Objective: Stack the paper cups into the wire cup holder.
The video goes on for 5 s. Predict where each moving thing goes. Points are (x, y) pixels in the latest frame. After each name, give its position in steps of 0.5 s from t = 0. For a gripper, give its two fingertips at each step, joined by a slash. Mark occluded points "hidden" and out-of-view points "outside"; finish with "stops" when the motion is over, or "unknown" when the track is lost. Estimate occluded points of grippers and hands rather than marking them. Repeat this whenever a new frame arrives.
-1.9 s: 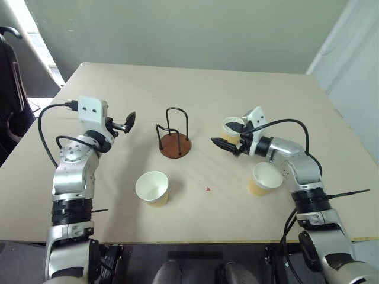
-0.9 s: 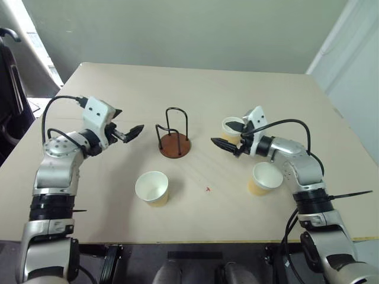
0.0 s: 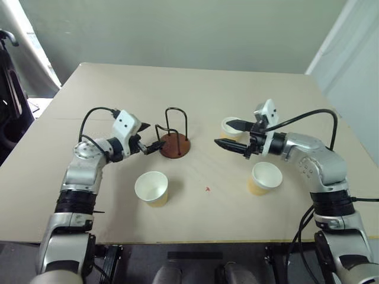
wire cup holder with wooden base: (175, 135) (175, 136) (184, 142) (205, 136) (219, 155) (218, 166) (218, 169) (215, 171) (211, 169) (209, 168) (208, 168)
left gripper: (150, 125)/(166, 141) (163, 135)/(166, 138) (173, 140)/(175, 143) (193, 133)/(195, 136) (207, 147)/(209, 151) (207, 156)/(209, 160) (208, 159)/(209, 164) (207, 150)/(211, 168) (199, 138)/(204, 162) (192, 136)/(198, 159) (188, 139)/(193, 163)
right gripper: (226, 122)/(214, 140) (228, 125)/(216, 141) (243, 128)/(233, 150) (246, 133)/(236, 155) (246, 133)/(236, 156) (260, 140)/(253, 165) (264, 139)/(259, 165) (264, 136)/(259, 163) (262, 122)/(253, 147) (253, 116)/(243, 141) (243, 116)/(236, 141)

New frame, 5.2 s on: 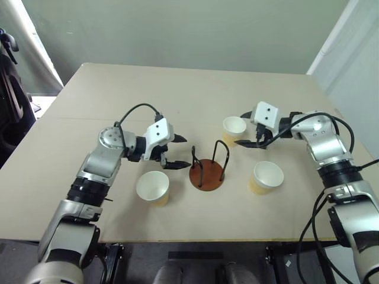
tan paper cup: (234, 131) (234, 131) (235, 131) (239, 117) (231, 109) (216, 116) (215, 136) (216, 145) (213, 152) (211, 159) (209, 163)
left gripper: (187, 141)/(192, 164) (187, 141)/(192, 164) (187, 141)/(191, 164) (181, 135)/(186, 158) (176, 128)/(181, 153) (171, 125)/(175, 152) (170, 130)/(174, 156) (171, 131)/(175, 158) (176, 135)/(178, 161) (181, 138)/(182, 165) (183, 140)/(183, 167)
right gripper: (240, 117)/(233, 141) (235, 122)/(231, 142) (234, 134)/(232, 138) (240, 117)/(236, 123) (238, 105)/(231, 113) (228, 109)/(221, 118) (223, 132)/(217, 141) (224, 144)/(220, 154) (238, 153)/(236, 168) (252, 162)/(253, 182) (262, 168)/(263, 189)

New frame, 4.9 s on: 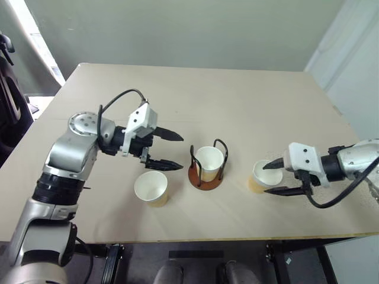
tan paper cup: (265, 177) (263, 168) (260, 147) (241, 109) (232, 125) (223, 141) (218, 152) (215, 160) (212, 161) stops
left gripper: (184, 140)/(184, 167) (183, 140)/(183, 167) (182, 140)/(182, 166) (184, 138)/(184, 165) (184, 138)/(184, 165) (185, 138)/(184, 165) (185, 139)/(184, 165) (183, 139)/(182, 166) (167, 142)/(165, 171) (154, 162)/(147, 194) (154, 179)/(142, 212)
right gripper: (262, 168)/(264, 191) (262, 166)/(260, 180) (263, 150)/(256, 158) (246, 112)/(236, 122) (237, 128)/(229, 138) (228, 145)/(222, 154) (220, 151)/(216, 161) (209, 131)/(208, 146) (220, 136)/(218, 150) (228, 140)/(225, 154) (232, 145)/(231, 159)

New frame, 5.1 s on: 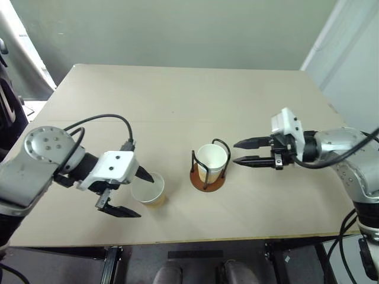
tan paper cup: (149, 190) (149, 190) (149, 190) (150, 189) (157, 172) (173, 139) (194, 124) (209, 130) (212, 138) (214, 143) (216, 150)
left gripper: (154, 182)/(142, 216) (161, 184)/(149, 216) (159, 186)/(147, 214) (155, 196)/(152, 205) (159, 180)/(160, 185) (174, 146)/(177, 152) (195, 130)/(199, 138) (209, 135)/(212, 144) (212, 141)/(213, 151) (215, 140)/(213, 156) (221, 128)/(213, 152)
right gripper: (233, 146)/(232, 160) (252, 145)/(250, 164) (257, 143)/(255, 173) (260, 142)/(259, 176) (259, 149)/(262, 185) (259, 146)/(264, 184) (261, 138)/(266, 176) (264, 135)/(268, 173) (266, 135)/(269, 172) (267, 134)/(268, 171) (268, 131)/(268, 167)

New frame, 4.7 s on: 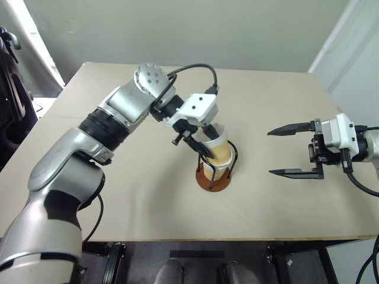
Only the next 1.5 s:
tan paper cup: (215, 145) (217, 153) (217, 156) (217, 156)
left gripper: (218, 139)/(214, 158) (223, 121)/(213, 148) (194, 103)/(198, 127) (158, 94)/(178, 107)
right gripper: (267, 134)/(268, 171) (268, 129)/(267, 165) (277, 116)/(264, 139) (284, 112)/(262, 121)

